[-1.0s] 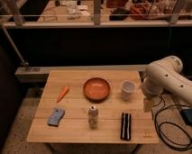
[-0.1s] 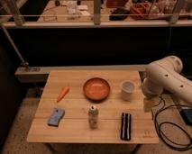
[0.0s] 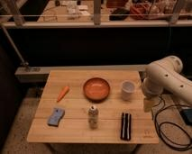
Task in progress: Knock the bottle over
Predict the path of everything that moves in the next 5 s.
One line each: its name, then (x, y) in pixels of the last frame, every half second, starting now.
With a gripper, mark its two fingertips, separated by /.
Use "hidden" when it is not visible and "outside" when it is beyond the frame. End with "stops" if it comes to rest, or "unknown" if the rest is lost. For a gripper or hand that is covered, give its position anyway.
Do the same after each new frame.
robot's right gripper: (148, 110)/(142, 89) (148, 111)/(141, 89) (142, 114)/(135, 92) (137, 117)/(128, 94) (134, 118)/(124, 96) (129, 119)/(118, 98) (126, 120)/(115, 101) (118, 114)/(115, 107) (112, 114)/(111, 112) (109, 115)/(108, 114) (106, 117)/(105, 115)

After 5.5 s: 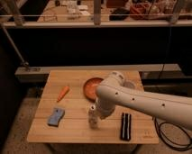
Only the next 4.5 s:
small clear plastic bottle: (93, 117) (93, 117) (92, 116) (91, 116) (89, 117) (88, 116) (88, 116) (88, 115) (87, 115) (85, 113)
robot's right gripper: (102, 117)/(101, 116) (101, 117)/(99, 116) (99, 117)/(98, 116) (98, 117)/(97, 116) (96, 117)/(95, 116) (95, 118)/(94, 116) (94, 117)/(93, 116) (93, 117)/(92, 116) (92, 117)/(91, 116) (91, 115)/(90, 114)

